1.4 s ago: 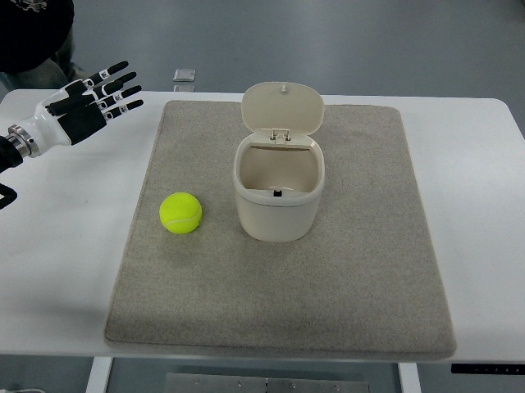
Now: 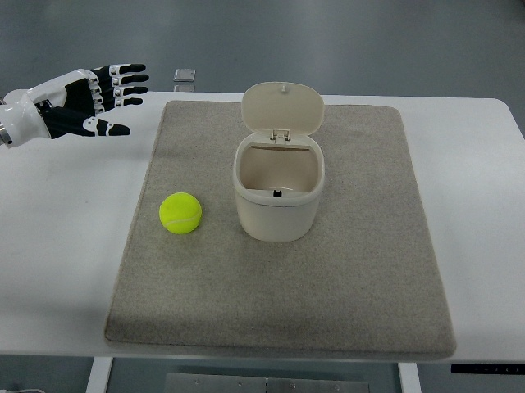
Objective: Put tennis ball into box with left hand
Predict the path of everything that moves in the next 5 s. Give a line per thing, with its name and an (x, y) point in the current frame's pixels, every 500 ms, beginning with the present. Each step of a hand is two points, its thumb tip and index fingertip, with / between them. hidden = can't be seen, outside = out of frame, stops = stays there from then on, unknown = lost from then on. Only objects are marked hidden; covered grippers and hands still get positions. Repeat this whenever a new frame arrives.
yellow-green tennis ball: (180, 213) (180, 213) (180, 213) (180, 213) (180, 212) (180, 209) (178, 194) (174, 157) (222, 158) (262, 162) (286, 181)
left black-and-white robot hand: (129, 131)/(144, 67) (137, 202)/(176, 139) (146, 224)/(201, 177) (158, 230)/(215, 189) (164, 230)/(216, 196) (166, 228)/(209, 200) (165, 212)/(204, 189) (160, 174)/(203, 149) (207, 174)/(252, 152) (246, 178)/(292, 157) (257, 178)/(315, 149)

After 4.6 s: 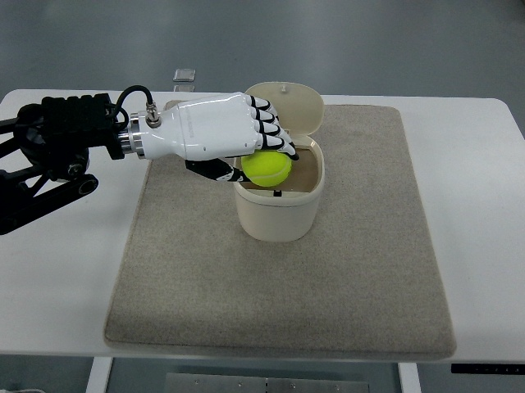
yellow-green tennis ball: (267, 163) (291, 187) stops
left black-and-white robot hand: (251, 179)/(297, 158) (258, 178)/(320, 147) (220, 189)/(291, 148) (179, 163)/(230, 91) (148, 132)/(176, 46) (130, 112)/(142, 36) (129, 104)/(129, 57) (106, 82)/(116, 61) (101, 72)/(113, 55) (103, 72)/(116, 55) (108, 70)/(121, 53)

